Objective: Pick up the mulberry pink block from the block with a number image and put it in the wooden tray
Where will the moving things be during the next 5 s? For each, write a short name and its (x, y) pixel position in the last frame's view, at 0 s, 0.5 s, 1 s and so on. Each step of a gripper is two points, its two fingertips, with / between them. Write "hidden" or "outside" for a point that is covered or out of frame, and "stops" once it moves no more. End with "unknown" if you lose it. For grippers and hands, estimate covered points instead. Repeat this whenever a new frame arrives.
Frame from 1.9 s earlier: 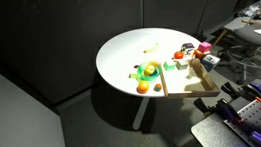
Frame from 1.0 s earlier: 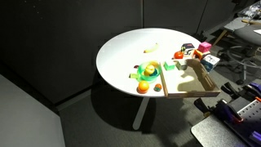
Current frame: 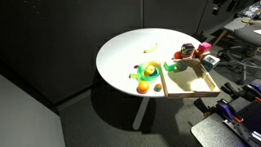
gripper: (229, 12)/(215, 15) (222, 14)/(208, 18) (219, 14)/(206, 20) (219, 14)/(207, 19) (220, 14)/(209, 19) (219, 16)/(209, 21) (219, 22)/(208, 26) (215, 28)/(205, 32) (213, 34)/(203, 38) (209, 39)/(201, 43) (207, 41)/(199, 45)

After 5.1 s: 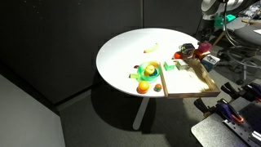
mulberry pink block: (204, 47) (204, 47) (204, 47) (204, 47) (203, 48) (202, 49) (198, 51) (194, 55) (189, 60) (186, 63) (184, 65)
orange number block: (201, 55) (201, 55) (201, 55) (200, 55) (200, 55) (199, 56) (197, 56) (195, 55) stops
gripper: (207, 41)/(199, 45) (207, 40)/(199, 44) (207, 41)/(199, 45) (206, 43)/(198, 47) (204, 48)/(200, 51) (203, 49)/(199, 52) (198, 51)/(194, 54) (194, 54)/(191, 58) (190, 60)/(186, 64) (187, 62)/(184, 67) (185, 63)/(182, 68)

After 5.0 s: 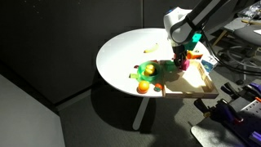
mulberry pink block: (184, 65) (186, 69) (188, 73) stops
gripper: (185, 63)/(182, 68) (186, 61)/(180, 69) (186, 61)/(180, 69) (182, 62)/(177, 70) (179, 62)/(174, 70) (183, 61)/(176, 69) (186, 57)/(178, 63) (188, 46)/(179, 53) (196, 43)/(187, 50) (204, 38)/(195, 46) unknown

